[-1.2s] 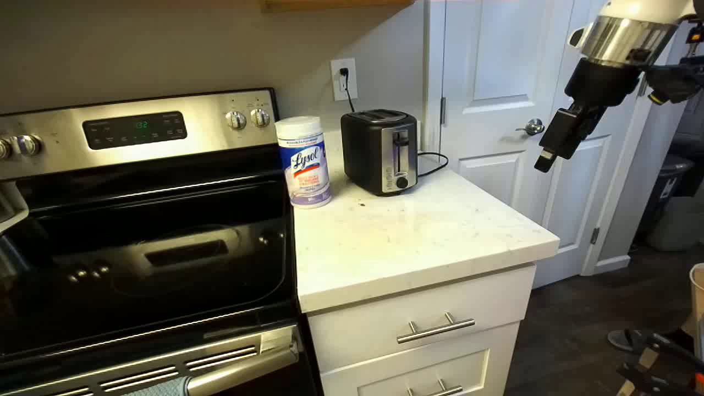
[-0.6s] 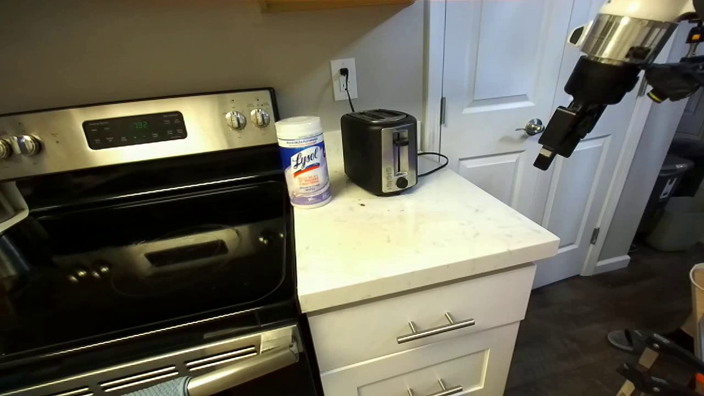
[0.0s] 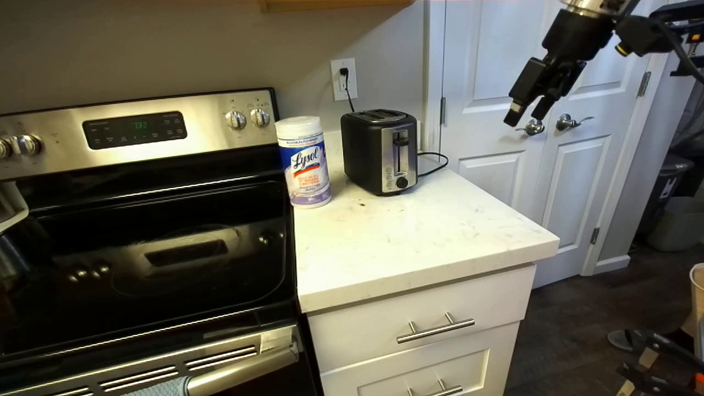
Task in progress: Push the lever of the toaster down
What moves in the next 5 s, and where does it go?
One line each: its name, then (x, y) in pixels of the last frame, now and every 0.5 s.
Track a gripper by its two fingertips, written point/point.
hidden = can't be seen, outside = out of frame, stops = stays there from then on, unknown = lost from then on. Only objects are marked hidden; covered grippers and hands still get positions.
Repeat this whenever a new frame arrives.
gripper: (536, 119)/(510, 125) (488, 105)/(459, 108) (461, 104)/(429, 105) (442, 110)/(410, 111) (425, 117)/(393, 119) (425, 117)/(393, 118) (421, 115)/(391, 117) (404, 124)/(389, 125) (391, 125)/(391, 125) (387, 126)/(386, 126) (395, 133)/(395, 133)

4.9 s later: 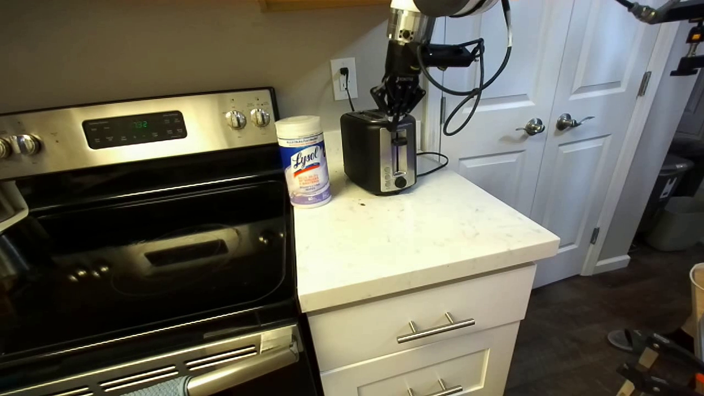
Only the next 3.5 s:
black toaster lever: (400, 141) (400, 141) (400, 143) (400, 146) (400, 160) (400, 170) stops
gripper: (392, 131)/(391, 131) (401, 139)/(401, 139) (405, 142)/(404, 142) (405, 147)/(405, 147) (405, 165)/(405, 165) (404, 170)/(404, 170) (399, 163)/(399, 163) (401, 157)/(400, 157)

